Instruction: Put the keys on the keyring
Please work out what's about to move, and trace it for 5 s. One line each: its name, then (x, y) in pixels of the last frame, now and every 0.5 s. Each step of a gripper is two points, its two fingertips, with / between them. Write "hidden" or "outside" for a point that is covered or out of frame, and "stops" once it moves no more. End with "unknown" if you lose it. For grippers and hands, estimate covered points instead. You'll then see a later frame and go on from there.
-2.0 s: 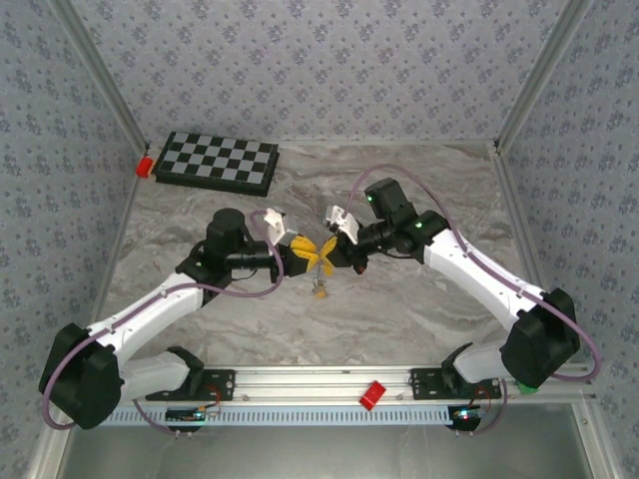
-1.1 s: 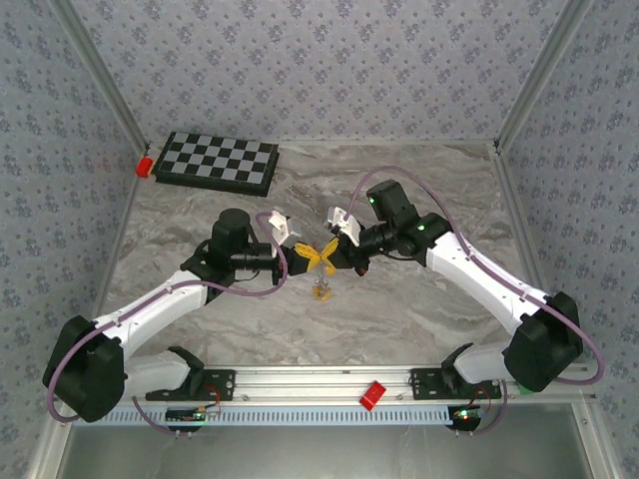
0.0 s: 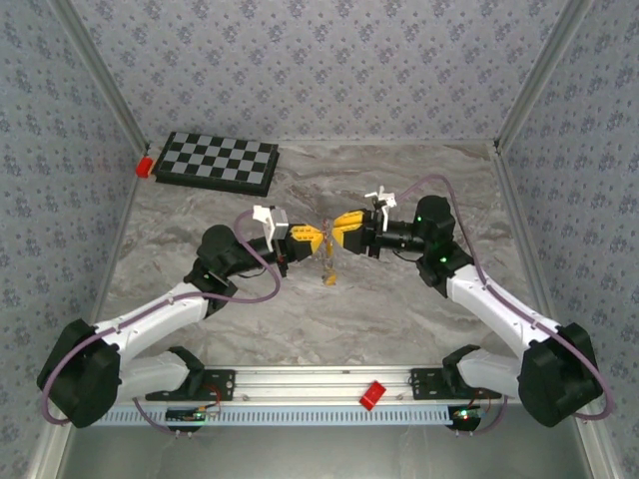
robot's right gripper: (333, 231)/(335, 224) (331, 232)/(332, 226) (330, 238)/(332, 233) (335, 236)/(338, 227) (330, 236)/(331, 234) (327, 237)/(327, 237) (328, 239)/(329, 235) (334, 233)/(336, 225) (329, 232)/(331, 227) stops

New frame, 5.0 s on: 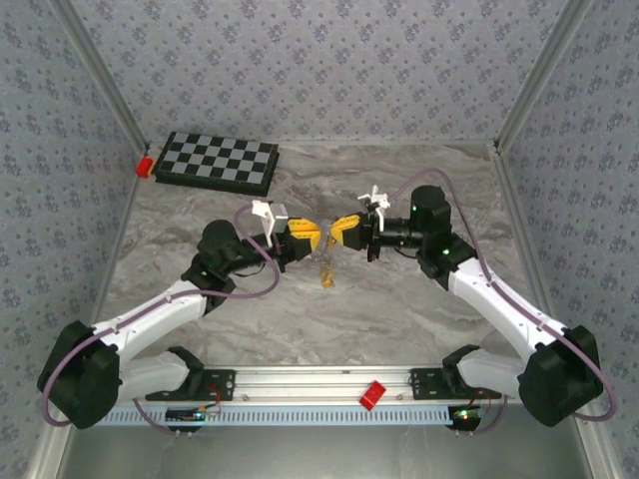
large metal keyring with red grip and yellow tags: (326, 250) (318, 256) (323, 262) (318, 267) (318, 268) (319, 253) (321, 241) (321, 237) stops
key with yellow tag: (332, 241) (329, 247) (326, 257) (324, 259) (324, 259) (323, 254) (323, 235) (324, 231) (324, 231) (326, 233) (329, 237)
robot's left gripper: (317, 226)/(320, 232) (315, 241)/(317, 247) (315, 247)/(318, 254) (317, 249)/(319, 255) (318, 254)/(318, 255) (317, 244)/(317, 244) (317, 224)/(317, 224) stops
robot's right gripper: (332, 230)/(332, 230) (326, 246)/(326, 246) (322, 255)/(322, 255) (321, 256)/(321, 256) (321, 257)/(321, 257) (336, 250)/(339, 239) (336, 224)/(340, 215) (332, 218)/(334, 211) (330, 217)/(330, 216) (329, 219)/(329, 219) (324, 225)/(324, 225)

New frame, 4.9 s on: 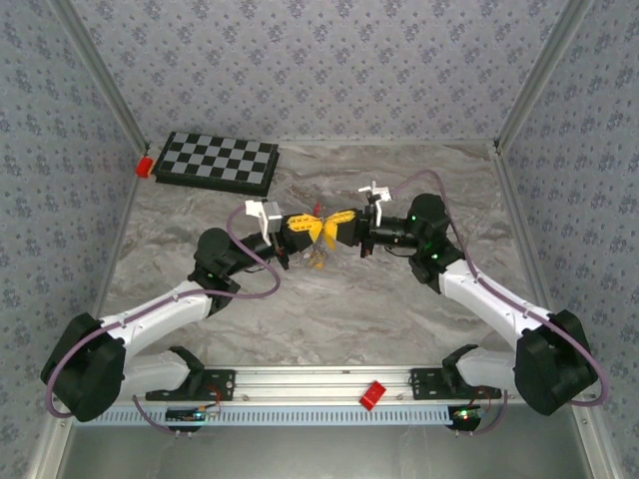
large metal keyring with red grip and yellow tags: (319, 234) (323, 237) (323, 236) (323, 235) (324, 235) (327, 236) (328, 240) (331, 241) (345, 235) (349, 233) (344, 201)
key with yellow tag: (329, 237) (329, 235) (330, 235) (331, 235) (332, 235) (333, 235) (334, 235) (335, 235) (345, 231) (335, 241) (335, 217)
robot's left gripper: (320, 220)/(320, 220) (320, 220)/(320, 220) (320, 220)/(320, 220) (320, 219)/(320, 219) (324, 218)/(324, 218) (325, 220)/(325, 220) (326, 225)/(326, 225) (329, 228)/(329, 228) (322, 218)/(327, 227) (300, 200)/(320, 226) (288, 204)/(312, 227)
robot's right gripper: (325, 225)/(325, 225) (331, 227)/(333, 218) (329, 239)/(332, 227) (328, 235)/(331, 227) (327, 231)/(327, 229) (329, 231)/(329, 231) (338, 228)/(338, 228) (341, 229)/(341, 229) (347, 225)/(347, 225) (351, 216)/(351, 216) (347, 169)/(347, 169)

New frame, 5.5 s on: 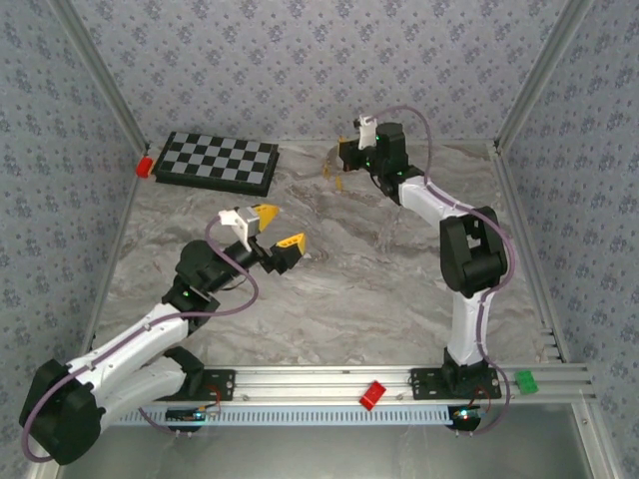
large metal keyring with red grip and yellow tags: (337, 162) (338, 186) (342, 204) (346, 213) (350, 223) (352, 227) stops
key with yellow tag: (338, 182) (336, 191) (337, 205) (345, 228) (353, 251) (356, 260) stops
robot's left gripper: (278, 209)/(302, 232) (278, 210)/(302, 233) (278, 211)/(302, 234) (279, 212)/(303, 235) (280, 213)/(305, 235) (278, 214)/(304, 233) (253, 204)/(288, 206) (198, 213)/(235, 208) (168, 225)/(203, 218) (173, 238)/(207, 232) (176, 234)/(211, 230)
robot's right gripper: (341, 145)/(341, 145) (341, 175)/(341, 175) (343, 196)/(343, 196) (349, 237)/(349, 237) (358, 259)/(359, 259) (365, 254)/(379, 253) (410, 225)/(445, 229) (436, 223)/(472, 229) (437, 227)/(472, 233) (429, 227)/(464, 230) (431, 225)/(465, 228)

